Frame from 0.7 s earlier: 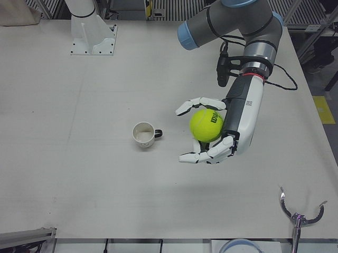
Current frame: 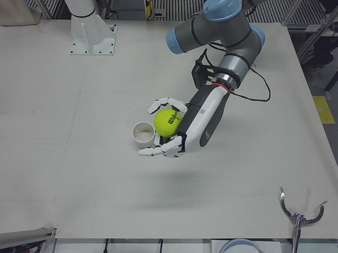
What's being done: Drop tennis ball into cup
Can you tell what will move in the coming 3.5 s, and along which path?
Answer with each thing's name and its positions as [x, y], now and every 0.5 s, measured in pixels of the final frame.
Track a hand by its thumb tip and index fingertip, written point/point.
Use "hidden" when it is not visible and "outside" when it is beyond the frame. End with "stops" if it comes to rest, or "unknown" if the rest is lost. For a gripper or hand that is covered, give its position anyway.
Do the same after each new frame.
yellow tennis ball: [168, 123] [161, 119] [153, 116] [147, 116] [146, 129] [145, 137] hidden [145, 137]
white five-fingered robot hand: [148, 112]/[139, 153] [142, 107]/[133, 148] [137, 101]/[127, 143] [132, 97]/[123, 141] [131, 95]/[124, 145] [128, 91]/[123, 148] [146, 95]/[154, 170] [189, 111]/[223, 213]

